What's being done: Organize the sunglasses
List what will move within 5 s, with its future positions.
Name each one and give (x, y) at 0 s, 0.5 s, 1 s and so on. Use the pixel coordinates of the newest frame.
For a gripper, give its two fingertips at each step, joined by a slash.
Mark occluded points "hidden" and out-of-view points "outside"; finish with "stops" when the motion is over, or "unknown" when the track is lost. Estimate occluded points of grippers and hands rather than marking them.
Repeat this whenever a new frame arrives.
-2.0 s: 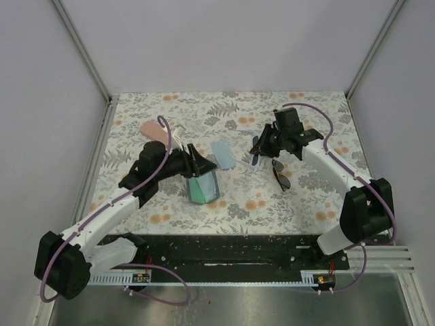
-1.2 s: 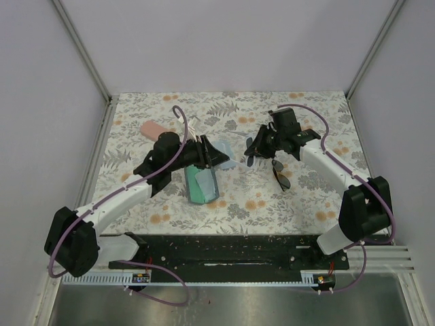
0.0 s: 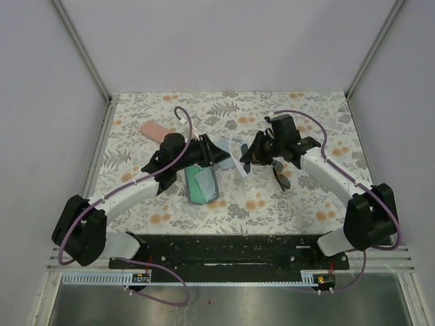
white-framed sunglasses: (241, 158) (241, 158) (241, 158) (242, 158) (243, 159) (240, 162) (238, 165) (233, 163) (226, 163) (213, 173) (208, 180)
robot's left gripper: (226, 155)/(230, 155) (234, 158)/(236, 158) (223, 161)/(227, 160) (236, 155)/(238, 155) (237, 158)/(240, 157) (213, 150)/(215, 150) (218, 134)/(219, 134) (226, 157)/(227, 157) (219, 161)/(222, 160) (180, 169)/(188, 165) (179, 182)/(188, 176)
robot's right gripper: (241, 160)/(243, 161) (240, 160)/(242, 160) (240, 160)/(242, 160) (240, 160)/(242, 160) (242, 162)/(243, 163) (241, 163)/(243, 164) (236, 173)/(237, 174) (228, 164)/(230, 165) (226, 163)/(228, 164) (207, 177)/(209, 177) (203, 179)/(204, 179)

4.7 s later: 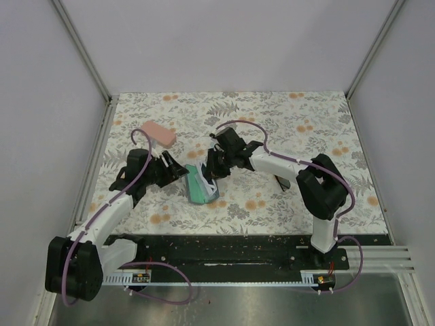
white-framed sunglasses: (207, 179) (209, 181) (212, 183) (213, 183) (214, 183) (214, 183) hidden hidden hidden hidden hidden
blue-grey glasses case with green lining: (202, 183) (204, 183) (207, 183) (209, 182) (211, 182) (212, 182) (214, 182) stops
robot's left gripper: (178, 177)/(188, 171) (180, 183)/(189, 177) (189, 180)/(194, 177) (193, 177)/(196, 174) (198, 174)/(201, 173) (199, 173)/(201, 172) (205, 172)/(207, 171) (222, 180)/(223, 180) (185, 165)/(202, 158) (148, 172)/(166, 160) (149, 178)/(167, 166)
robot's right gripper: (204, 180)/(205, 180) (206, 184)/(207, 184) (206, 184)/(211, 184) (213, 181)/(220, 182) (220, 177)/(224, 177) (233, 183)/(234, 183) (227, 184)/(227, 184) (227, 186)/(228, 186) (216, 180)/(238, 181) (203, 181)/(224, 179) (209, 184)/(226, 182)

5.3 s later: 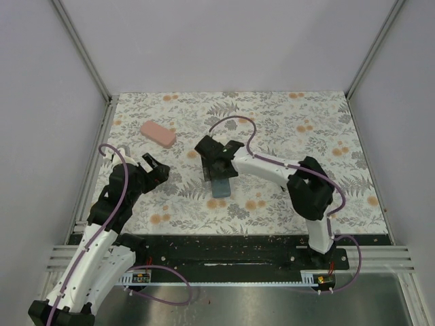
blue-grey glasses case with green lining: (220, 178) (287, 139) (315, 148) (313, 154) stops
pink glasses case: (158, 134) (158, 134) (158, 134) (158, 134) (158, 134) (158, 134) (158, 134) (177, 150) (199, 169) (211, 189) (213, 191)
robot's left gripper: (149, 178)/(168, 167) (150, 180)/(169, 169) (147, 176)/(165, 162) (143, 162)/(159, 145) (148, 140)/(163, 124) (151, 135)/(164, 121) (152, 144)/(165, 130) (160, 145)/(172, 136) (190, 174)/(208, 173) (203, 191)/(225, 190) (179, 178)/(200, 170)
robot's right gripper: (212, 177)/(229, 175) (287, 130)/(305, 137) (306, 142)/(325, 153) (295, 144)/(314, 156) (288, 148)/(308, 160) (284, 148)/(303, 159) (284, 148)/(303, 160) (282, 149)/(301, 161) (268, 161)/(287, 169) (257, 177)/(278, 182) (242, 188)/(263, 192)

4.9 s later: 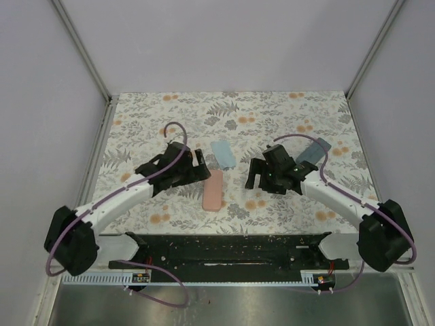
pink glasses case: (213, 191) (213, 191) (214, 191) (214, 191) (223, 186) (218, 168) (216, 167) (214, 166) (212, 165) stops
robot's left gripper: (189, 180)/(210, 175) (160, 186)/(178, 176) (156, 186)/(174, 176) (159, 187)/(178, 178) (179, 189)/(194, 182) (197, 174)/(202, 167) (207, 168)/(209, 162) (208, 166)/(209, 161) (209, 165)/(211, 161) (210, 163)/(212, 161) (211, 164)/(212, 157)
robot's right gripper: (246, 187)/(267, 191) (210, 187)/(232, 188) (204, 189)/(225, 189) (206, 190)/(223, 190) (216, 183)/(232, 187) (216, 166)/(225, 170) (213, 162)/(218, 167) (212, 162)/(216, 168) (212, 162)/(217, 169) (213, 161)/(217, 168) (214, 158)/(216, 165)

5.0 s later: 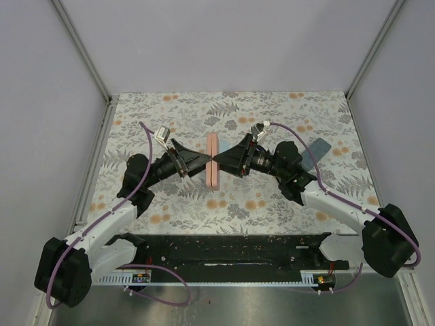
pink glasses case: (213, 162) (209, 162) (207, 158) (206, 154) (205, 150) (206, 132) (225, 115) (221, 123) (222, 141) (233, 176) (237, 189)
robot's left gripper: (211, 163)/(212, 157) (215, 165)/(212, 159) (209, 161)/(202, 156) (207, 159)/(199, 153) (206, 153)/(196, 145) (204, 134)/(192, 126) (180, 111)/(180, 111) (179, 112)/(184, 108) (183, 152)/(200, 146) (182, 173)/(200, 167) (190, 182)/(210, 177)
robot's right gripper: (214, 158)/(216, 165) (211, 157)/(212, 165) (214, 154)/(212, 161) (215, 152)/(210, 158) (214, 146)/(209, 154) (219, 128)/(212, 135) (231, 112)/(222, 119) (223, 118)/(223, 127) (217, 147)/(234, 151) (227, 185)/(245, 184) (224, 183)/(247, 183)

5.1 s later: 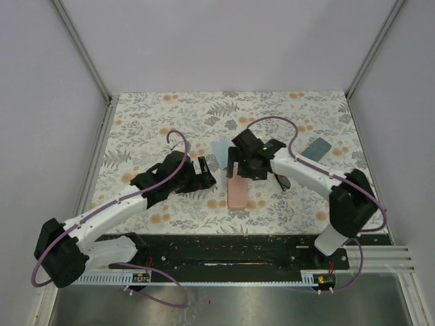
pink glasses case: (237, 190) (237, 190) (237, 190) (237, 190) (233, 186) (216, 133) (221, 129) (225, 131) (228, 134) (227, 142) (226, 155)
robot's left gripper: (194, 185)/(215, 181) (225, 180)/(248, 179) (222, 188)/(245, 188) (226, 190)/(247, 190) (225, 187)/(242, 187) (211, 138)/(220, 131) (221, 136)/(221, 128) (227, 141)/(226, 134) (228, 143)/(228, 136) (216, 147)/(228, 141) (210, 158)/(226, 154)
robot's right gripper: (230, 176)/(253, 178) (270, 165)/(292, 175) (274, 166)/(296, 176) (275, 166)/(297, 176) (269, 168)/(291, 177) (244, 144)/(256, 154) (238, 121)/(238, 127) (233, 124)/(233, 130) (230, 126)/(231, 132) (230, 131)/(240, 140) (232, 139)/(249, 149)

